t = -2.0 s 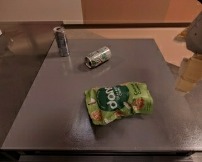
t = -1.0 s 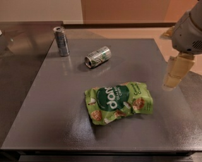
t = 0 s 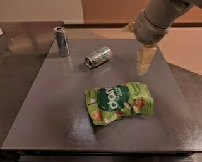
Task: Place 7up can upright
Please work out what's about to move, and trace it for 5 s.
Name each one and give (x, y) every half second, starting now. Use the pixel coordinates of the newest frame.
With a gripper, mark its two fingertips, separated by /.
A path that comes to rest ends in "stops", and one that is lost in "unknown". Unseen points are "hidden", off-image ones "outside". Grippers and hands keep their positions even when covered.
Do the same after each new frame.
silver and green 7up can: (98, 57) (98, 57) (98, 57) (98, 57) (98, 57) (98, 57) (98, 57) (97, 55) (97, 50) (97, 46) (99, 40)
robot gripper with beige fingers: (140, 73)/(123, 30) (129, 72)/(108, 33) (117, 70)/(93, 35) (108, 68)/(81, 39) (103, 69)/(77, 44) (105, 67)/(82, 46) (107, 65)/(88, 47) (104, 60)/(93, 50) (103, 56)/(95, 46) (103, 53)/(96, 42) (104, 48)/(98, 36)

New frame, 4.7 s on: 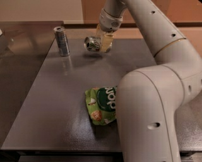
silver and green 7up can: (98, 44) (100, 37) (102, 31) (105, 34) (108, 38) (107, 41) (106, 44) (104, 47) (102, 50) (102, 53) (102, 55)
robot gripper with beige fingers: (103, 51)/(97, 40) (104, 46)/(99, 34) (105, 40)/(101, 28) (106, 43)/(103, 32) (107, 46)/(105, 36) (105, 50)/(105, 39) (104, 53)/(105, 42) (102, 56)/(105, 45) (100, 58)/(103, 48) (100, 60)/(103, 50) (99, 62)/(102, 52)

